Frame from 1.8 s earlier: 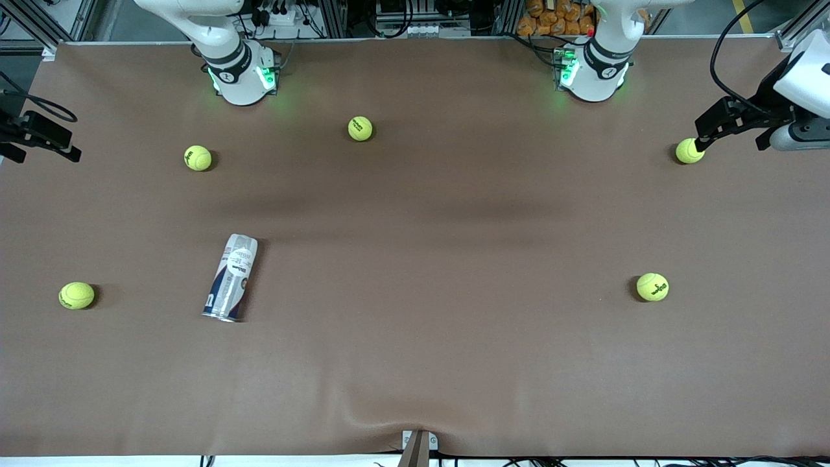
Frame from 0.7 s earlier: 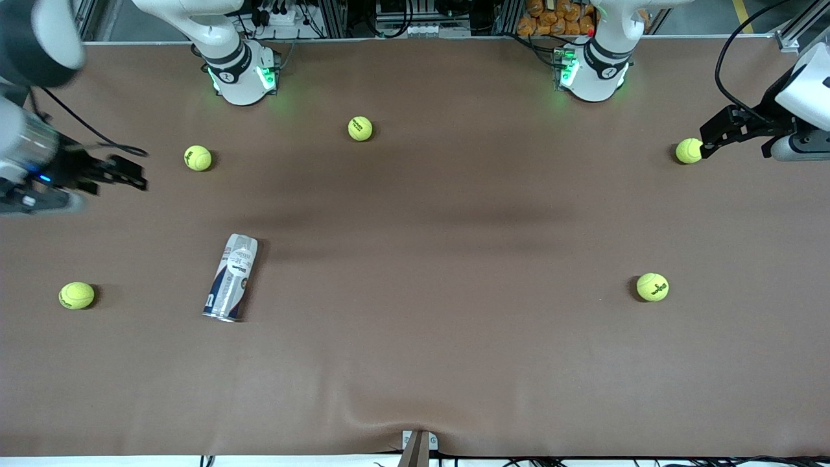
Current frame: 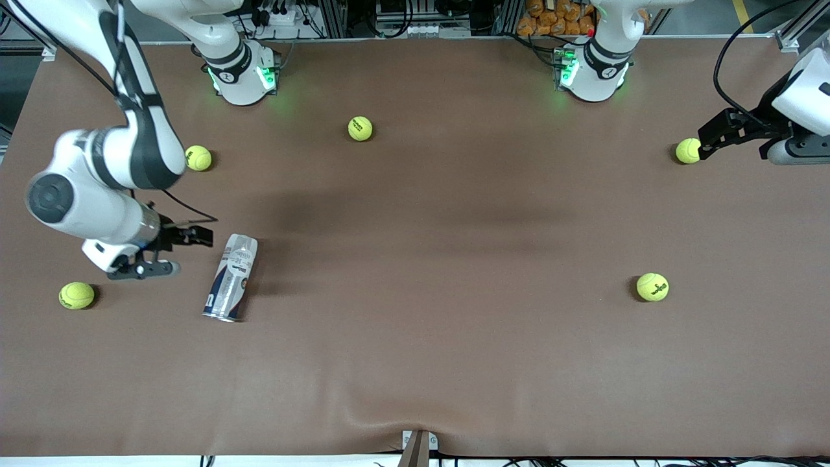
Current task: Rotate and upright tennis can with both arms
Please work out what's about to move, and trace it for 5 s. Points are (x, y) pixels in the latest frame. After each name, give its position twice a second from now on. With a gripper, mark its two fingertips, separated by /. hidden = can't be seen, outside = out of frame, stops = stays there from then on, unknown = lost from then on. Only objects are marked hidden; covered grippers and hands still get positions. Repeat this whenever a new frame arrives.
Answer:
clear tennis ball can: (231, 278) (231, 278) (231, 278) (231, 278) (231, 278) (231, 278) (227, 281) (227, 277) (305, 262) (368, 245) (411, 226)
robot's left gripper: (703, 156)/(759, 154) (700, 158)/(756, 157) (695, 164)/(749, 163) (691, 167)/(745, 167) (690, 169)/(744, 168) (689, 171)/(743, 170) (688, 173)/(741, 172) (689, 174)/(743, 173) stops
robot's right gripper: (171, 247)/(209, 243) (204, 262)/(238, 262) (213, 269)/(246, 269) (217, 273)/(248, 274) (220, 272)/(251, 274) (224, 273)/(249, 274) (221, 278)/(244, 279) (217, 274)/(245, 271) (293, 264)/(323, 252) (352, 245)/(379, 224) (403, 235)/(420, 207)

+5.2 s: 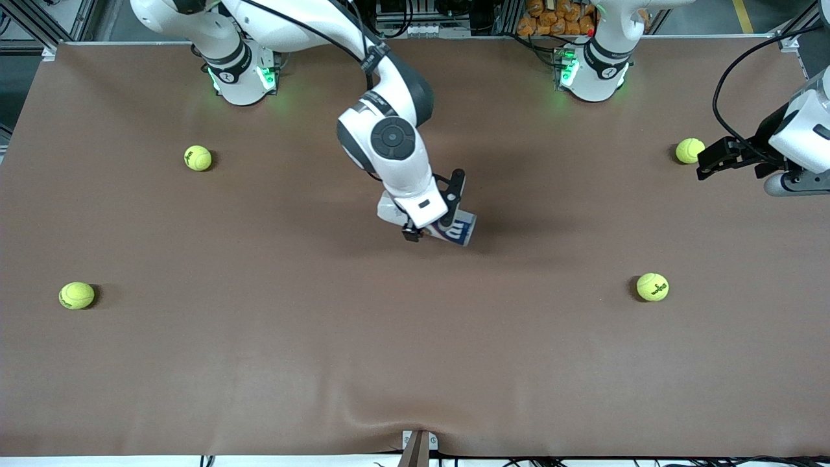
clear tennis ball can: (427, 219) (426, 216) (427, 211) (429, 205) (431, 205) (431, 216) (431, 218) (431, 215) (431, 204) stops
robot's left gripper: (701, 176)/(754, 173) (701, 179)/(753, 176) (699, 180)/(751, 178) (696, 180)/(748, 178) (638, 183)/(677, 183) (583, 190)/(613, 189) (544, 203)/(564, 196) (499, 219)/(515, 208) (485, 219)/(494, 214) (473, 209)/(479, 206) (472, 199)/(478, 197)
robot's right gripper: (418, 234)/(426, 204) (437, 238)/(438, 208) (437, 241)/(438, 211) (437, 241)/(438, 210) (434, 246)/(436, 213) (399, 281)/(408, 246) (308, 322)/(331, 283) (215, 337)/(250, 300) (113, 306)/(160, 275) (67, 260)/(117, 239) (56, 222)/(105, 209)

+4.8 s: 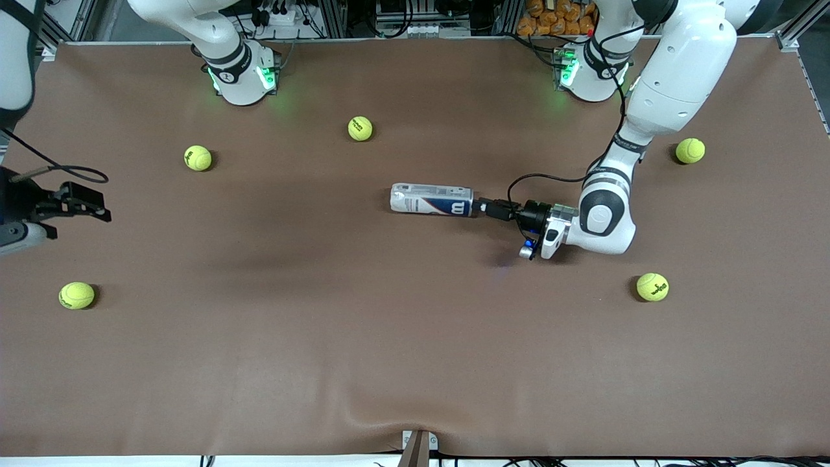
clear tennis ball can: (432, 200) (430, 210) (427, 206) (424, 203) (423, 205) (423, 207) (422, 207) (420, 222) (408, 237) (412, 235) (419, 230)
robot's left gripper: (472, 203)/(478, 201) (471, 202)/(476, 200) (468, 217)/(472, 214) (459, 218)/(463, 215) (459, 218)/(463, 215) (456, 215)/(460, 212) (451, 212)/(451, 212) (452, 229)/(452, 228) (445, 247)/(446, 246) (421, 246)/(422, 244) (418, 233)/(419, 232)
robot's right gripper: (58, 233)/(107, 217) (56, 218)/(103, 205) (43, 193)/(92, 187) (25, 170)/(78, 171) outside/(47, 157) (5, 147)/(58, 155) (22, 154)/(75, 159) (27, 154)/(79, 160) (34, 159)/(85, 164) (34, 162)/(85, 167) (37, 165)/(88, 170)

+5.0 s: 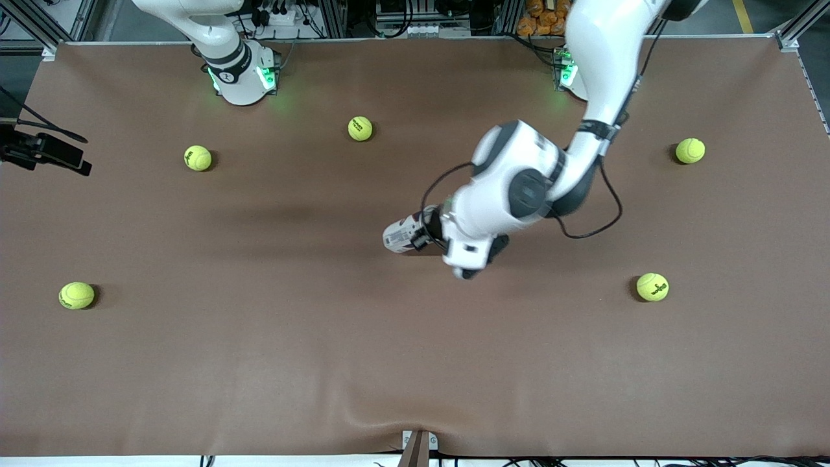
robot's left gripper: (418, 233)/(419, 232) (396, 210)/(397, 209) (399, 211)/(401, 211) (395, 211)/(397, 210) (391, 213)/(402, 209) (375, 215)/(411, 202) (397, 214)/(438, 199) (510, 213)/(558, 195) (632, 202)/(681, 183) (704, 173)/(756, 156) (691, 160)/(741, 145)

